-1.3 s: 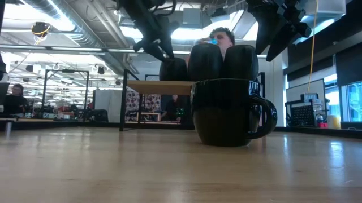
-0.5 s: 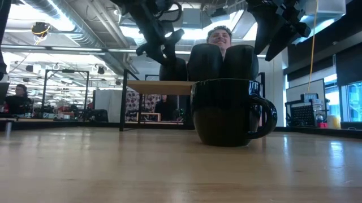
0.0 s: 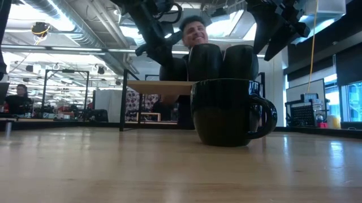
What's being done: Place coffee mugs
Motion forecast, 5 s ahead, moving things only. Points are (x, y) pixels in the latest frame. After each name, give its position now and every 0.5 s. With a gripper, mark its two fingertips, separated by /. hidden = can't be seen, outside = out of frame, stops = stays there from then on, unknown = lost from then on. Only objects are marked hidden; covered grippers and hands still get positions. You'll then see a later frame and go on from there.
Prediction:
matte black mug: (173, 71) (168, 69) (163, 68) (160, 67) (165, 67) (171, 67) (171, 68) (168, 68) (168, 68) (170, 69) (171, 69)
robot's left gripper: (167, 66)/(171, 65) (167, 63)/(170, 62) (169, 55)/(171, 54) (170, 54)/(171, 53) (178, 46)/(179, 45) (186, 51)/(187, 50) (181, 56)/(182, 55) (176, 55)/(176, 53) (178, 57)/(179, 56) (175, 59)/(176, 58) (181, 59)/(181, 57)
robot's right gripper: (255, 55)/(265, 61) (254, 55)/(265, 60) (254, 54)/(265, 60) (253, 54)/(264, 60) (251, 54)/(262, 59) (251, 54)/(262, 59) (246, 51)/(257, 58) (235, 44)/(246, 52) (231, 41)/(242, 50) (226, 36)/(237, 46) (225, 36)/(236, 46)

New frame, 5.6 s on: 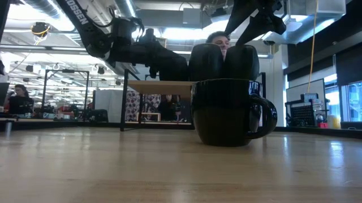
glossy black mug: (230, 112) (230, 112) (230, 112) (230, 112) (230, 112) (230, 112) (232, 110) (183, 54) (169, 47) (167, 53) (170, 59)
robot's left gripper: (177, 59)/(177, 54) (168, 66)/(169, 62) (155, 55)/(156, 52) (132, 35)/(131, 29) (111, 40)/(108, 33) (109, 40)/(105, 32) (110, 43)/(109, 36) (106, 34)/(103, 26) (93, 39)/(89, 31) stops
robot's right gripper: (225, 36)/(236, 46) (225, 36)/(236, 46) (226, 36)/(236, 46) (226, 36)/(236, 46) (264, 36)/(271, 57) (270, 125)/(283, 131) (254, 121)/(259, 123) (211, 68)/(215, 70) (161, 28)/(165, 30) (170, 50)/(173, 51) (173, 58)/(177, 59)

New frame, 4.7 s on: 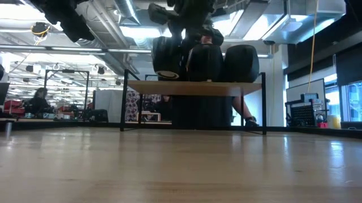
glossy black mug: (169, 58) (170, 60) (170, 62) (171, 64) stops
robot's left gripper: (93, 38)/(88, 31) (93, 38)/(88, 31) (93, 38)/(89, 31) (94, 37)/(89, 30) (94, 37)/(89, 30) (94, 38)/(90, 31) (94, 38)/(90, 31) (92, 14)/(88, 9) (88, 11)/(88, 10) (93, 6)/(92, 5) (104, 19)/(104, 18)
robot's right gripper: (171, 54)/(174, 56) (173, 62)/(176, 63) (173, 65)/(176, 65) (175, 65)/(178, 65) (175, 66)/(180, 67) (172, 67)/(182, 69) (171, 57)/(187, 62) (174, 28)/(190, 37) outside outside outside

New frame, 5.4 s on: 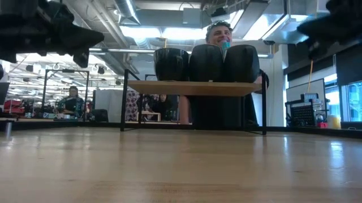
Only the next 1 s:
robot's left gripper: (103, 36)/(103, 35) (102, 37)/(102, 36) (102, 50)/(101, 49)
robot's right gripper: (300, 23)/(299, 24) (287, 48)/(286, 49) (281, 57)/(281, 57)

